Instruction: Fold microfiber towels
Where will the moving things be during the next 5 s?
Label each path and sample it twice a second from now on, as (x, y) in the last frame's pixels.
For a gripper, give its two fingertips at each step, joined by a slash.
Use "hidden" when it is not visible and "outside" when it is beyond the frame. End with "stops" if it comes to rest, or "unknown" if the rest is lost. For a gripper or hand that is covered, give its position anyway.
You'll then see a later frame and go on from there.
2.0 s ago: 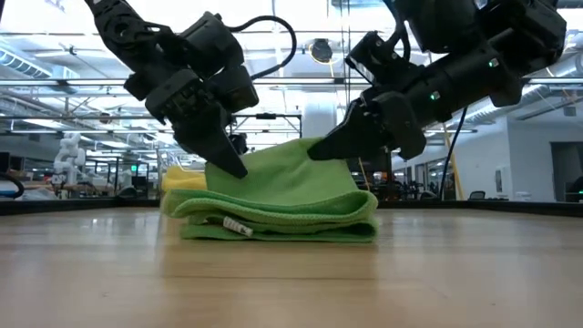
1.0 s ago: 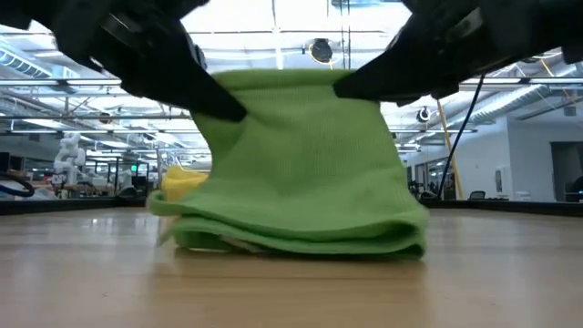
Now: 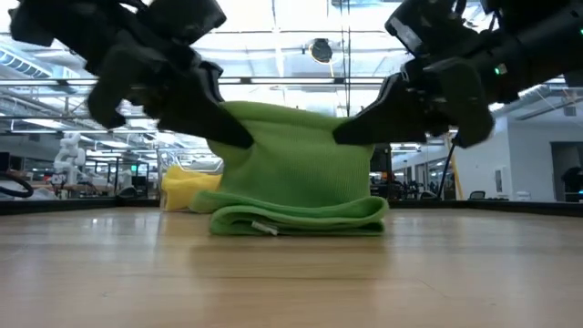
green microfiber towel: (291, 175) (295, 195) (295, 204) (298, 205) (296, 205) (283, 189) (237, 120) (208, 115) (201, 162) stops
robot's left gripper: (248, 143)/(248, 143) (230, 203)/(223, 207) (246, 113)/(231, 96) (273, 189)/(276, 175) (260, 245)/(258, 229) (244, 230)/(243, 229) (222, 104)/(221, 104) (204, 107)/(204, 106) (199, 159)/(198, 159) (197, 169)/(196, 167) (192, 87)/(196, 83)
robot's right gripper: (335, 155)/(335, 155) (342, 191)/(341, 188) (383, 172)/(358, 185) (406, 183)/(381, 190) (424, 201)/(397, 201) (400, 192)/(382, 187) (375, 186)/(370, 176) (375, 183)/(370, 174) (375, 182)/(369, 172) (374, 184)/(368, 171) (361, 138)/(359, 132)

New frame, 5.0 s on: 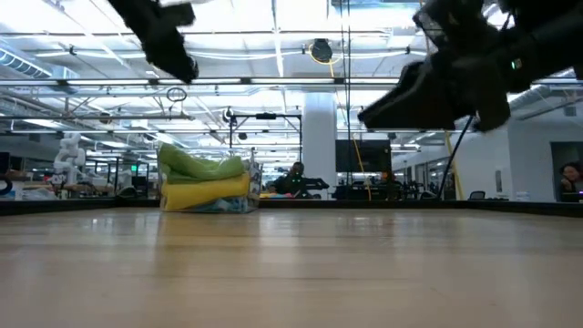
robot's left gripper: (192, 87)/(196, 83) (188, 55)/(189, 49) (191, 70)/(191, 70) (176, 112)/(176, 111) (167, 122)/(167, 122) (163, 108)/(162, 108) (157, 105)/(156, 104) (151, 115)/(151, 115) (136, 97)/(136, 97) (134, 71)/(133, 71) (148, 88)/(148, 88)
robot's right gripper: (361, 138)/(359, 132) (386, 79)/(383, 80) (410, 97)/(410, 97) (422, 109)/(422, 109) (426, 107)/(426, 107) (438, 103)/(438, 103) (453, 86)/(453, 86) (454, 91)/(454, 91) (453, 107)/(453, 107) stops

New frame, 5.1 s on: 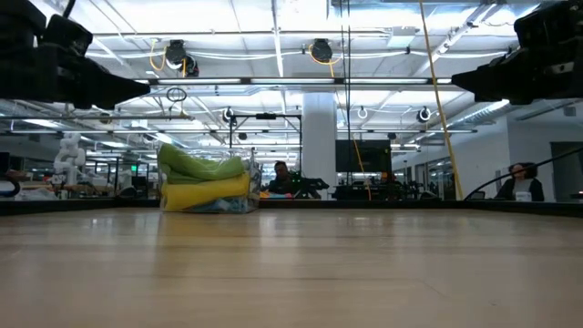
robot's left gripper: (151, 92)/(151, 92) (146, 84)/(146, 84) (145, 83)/(145, 83) (139, 78)/(139, 77) stops

